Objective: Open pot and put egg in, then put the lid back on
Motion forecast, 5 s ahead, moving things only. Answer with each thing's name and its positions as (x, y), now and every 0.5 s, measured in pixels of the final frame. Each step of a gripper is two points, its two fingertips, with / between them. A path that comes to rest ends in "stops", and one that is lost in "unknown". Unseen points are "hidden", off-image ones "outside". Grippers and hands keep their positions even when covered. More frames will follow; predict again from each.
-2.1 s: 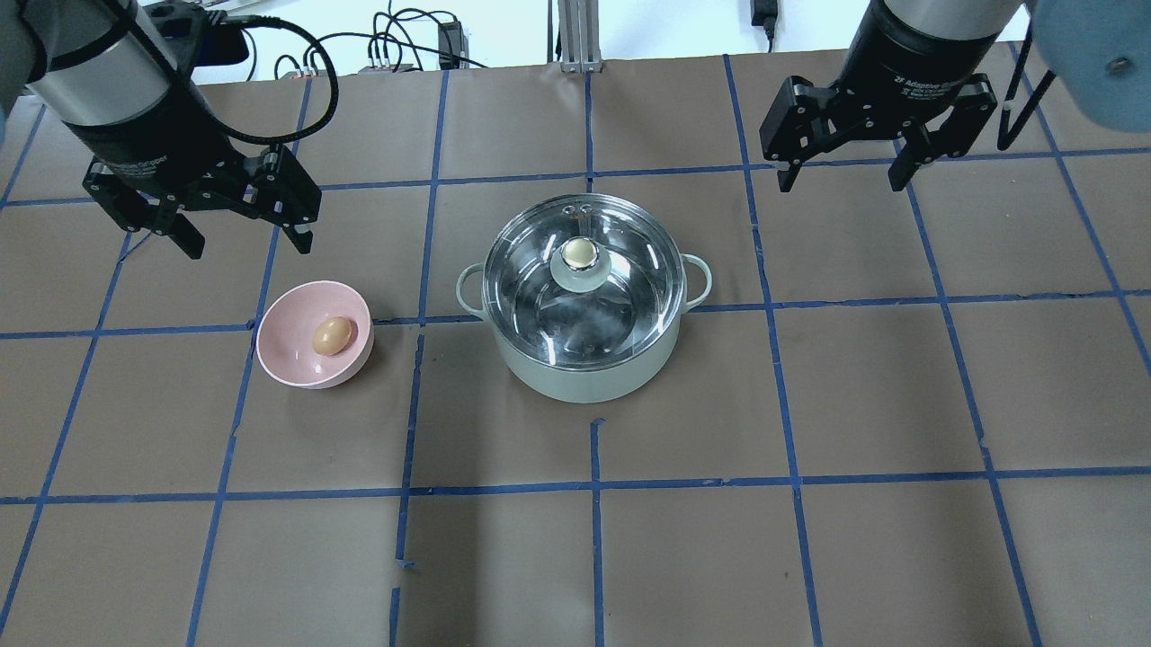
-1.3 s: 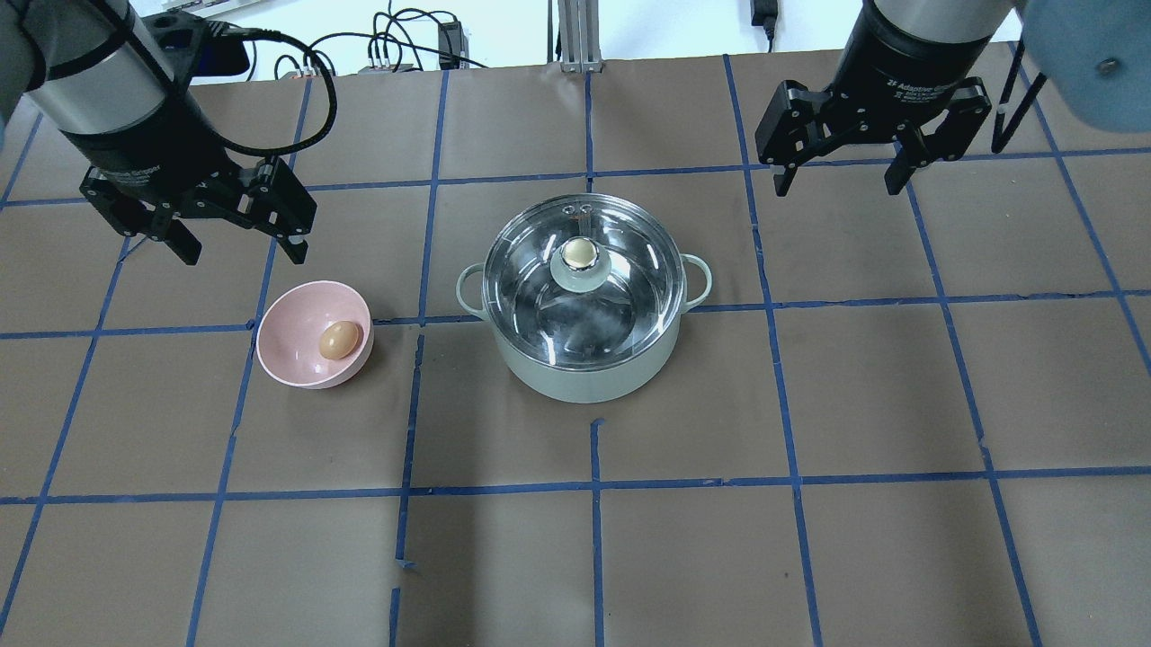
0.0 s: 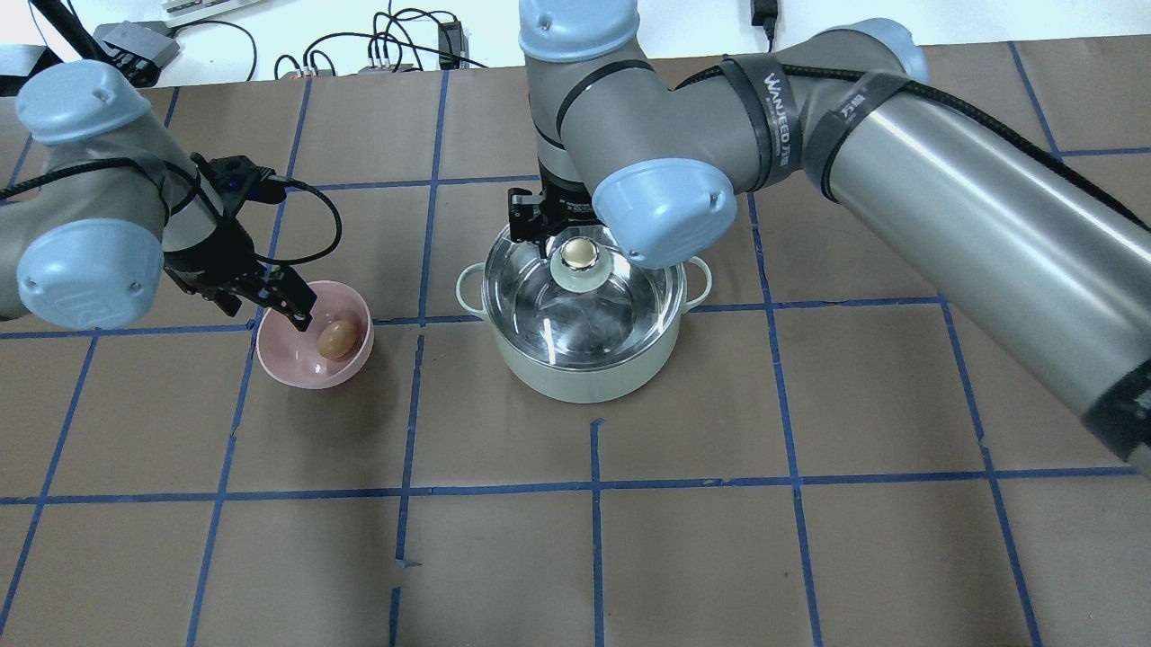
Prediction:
glass pot lid: (583, 280) (583, 280) (583, 280) (583, 279) (584, 278) (627, 264) (727, 235) (838, 222) (849, 226) stops
robot's left gripper: (240, 310)/(305, 322) (261, 318)/(319, 337) (269, 317)/(324, 338) (281, 321)/(335, 342) (286, 323)/(339, 344) (294, 323)/(346, 343) (296, 325)/(350, 341) stops
robot's right gripper: (550, 255)/(624, 252) (548, 264)/(624, 263) (549, 266)/(620, 267) (547, 264)/(612, 265) (558, 266)/(599, 267) (574, 245)/(617, 245) (696, 206)/(749, 206) (817, 190)/(874, 190) (827, 196)/(883, 195) stops

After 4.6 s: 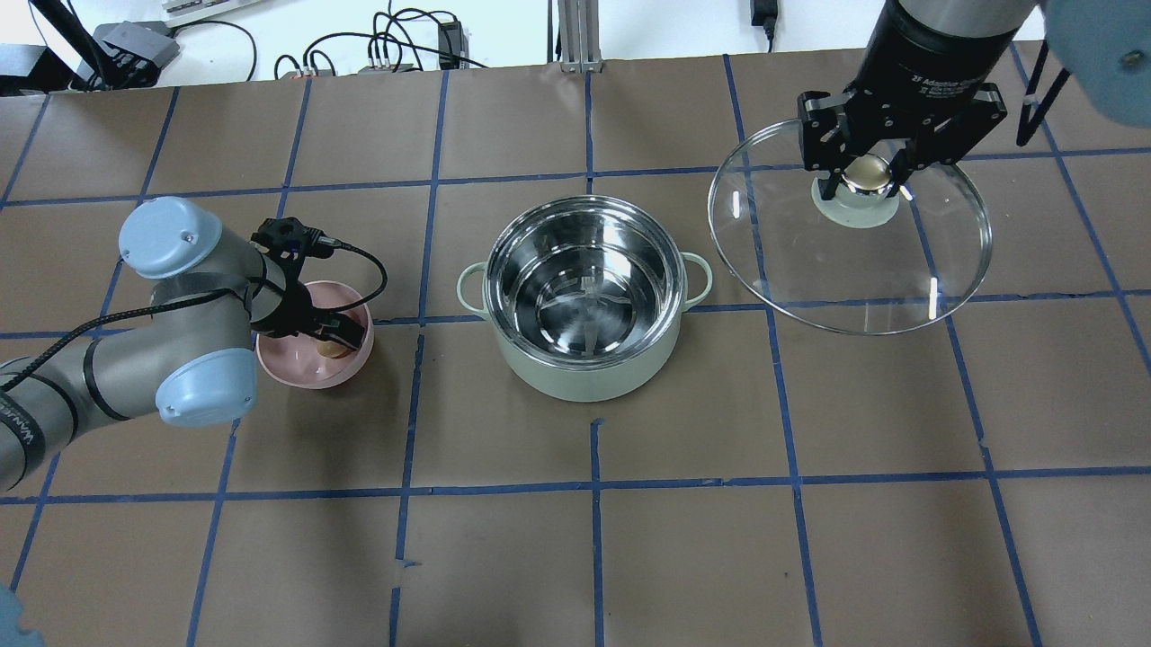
brown egg: (333, 341) (333, 341) (333, 341) (333, 341) (333, 341) (328, 337) (324, 319) (341, 290) (399, 261) (481, 259) (529, 271)
robot's left gripper: (303, 329)/(356, 341) (304, 324)/(357, 337) (307, 326)/(358, 337) (319, 330)/(351, 337) (321, 331)/(350, 337) (316, 326)/(346, 331) (313, 314)/(344, 319) (319, 287)/(353, 290) (384, 248)/(420, 248) (469, 251)/(506, 249) (511, 262)/(547, 259)

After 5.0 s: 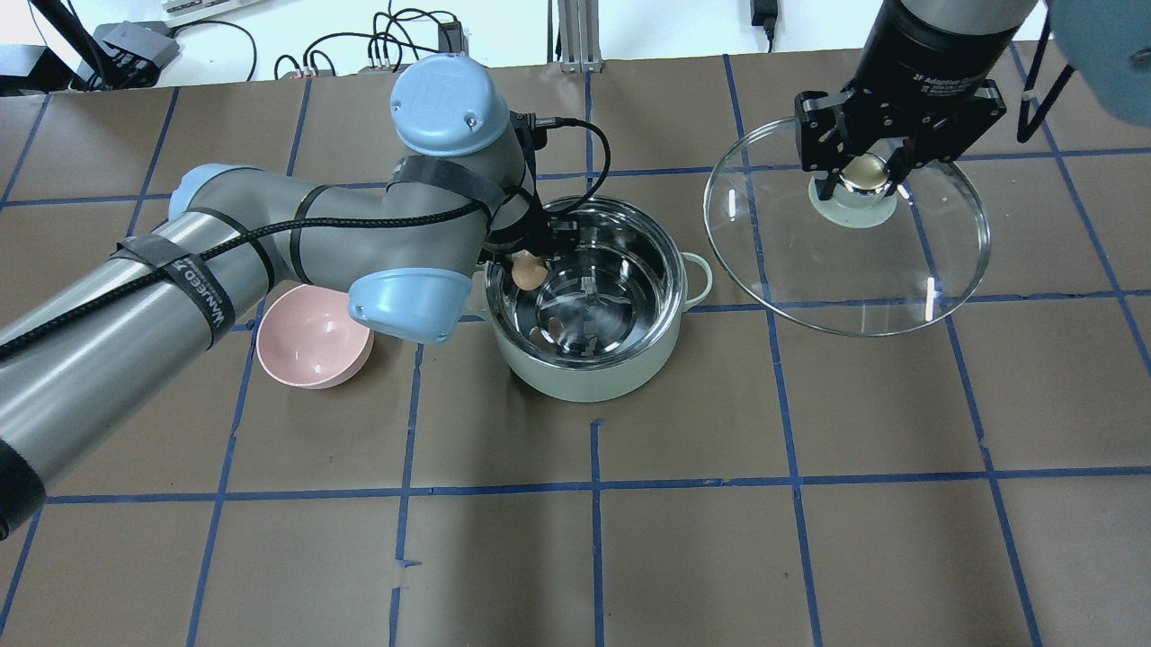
glass pot lid: (847, 225) (845, 226) (844, 228) (820, 221) (787, 211) (746, 208) (672, 222) (603, 243) (576, 261) (574, 266) (577, 273)
brown egg: (529, 271) (530, 278) (530, 286) (530, 291) stops
robot's left gripper: (511, 262)/(547, 259) (516, 270)/(552, 267) (516, 279)/(551, 277) (505, 264)/(552, 261) (484, 244)/(538, 239) (387, 248)/(452, 243) (262, 247)/(346, 243) (186, 238)/(283, 232) (227, 221)/(326, 218) (207, 223)/(306, 221) (199, 232)/(298, 228)
robot's right gripper: (824, 197)/(880, 194) (821, 197)/(877, 194) (820, 201)/(877, 197) (825, 202)/(881, 197) (777, 178)/(828, 172) (731, 184)/(780, 178) (647, 193)/(691, 188) (579, 223)/(621, 221) (554, 245)/(594, 245) (552, 249)/(592, 249) (555, 257)/(595, 256)

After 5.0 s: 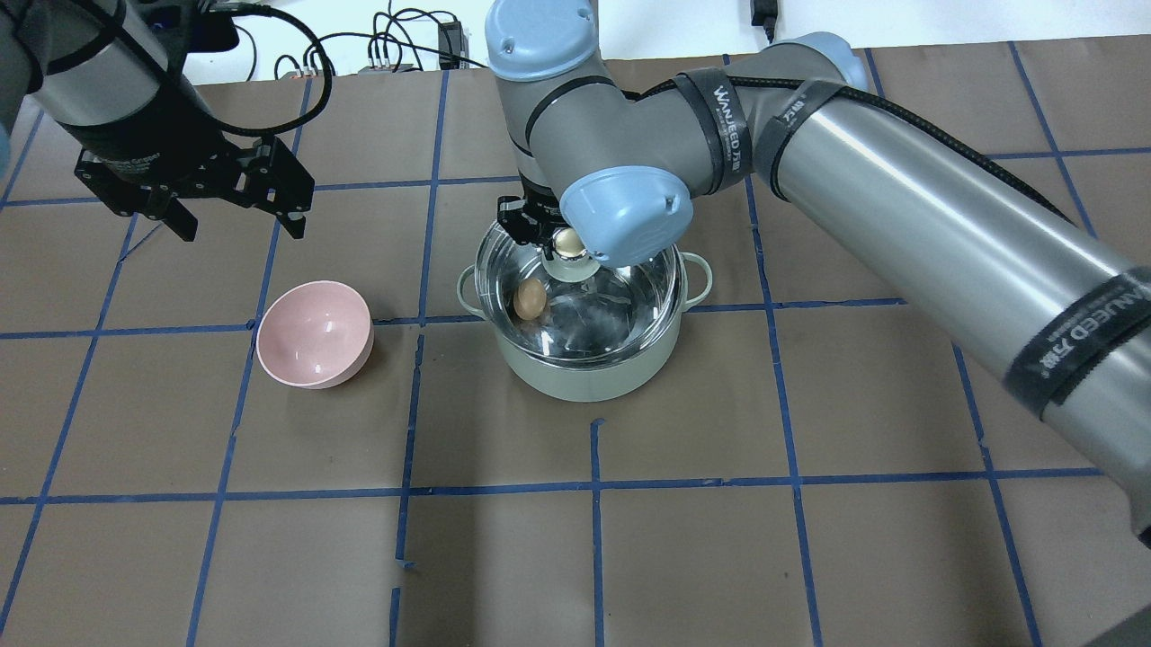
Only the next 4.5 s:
robot's right gripper: (555, 257)/(595, 256) (562, 266)/(602, 265) (564, 268)/(604, 267) (562, 266)/(602, 264) (565, 262)/(605, 260) (567, 260)/(607, 258) (572, 264)/(619, 261) (580, 225)/(660, 225) (727, 204)/(830, 207) (803, 206)/(910, 209)

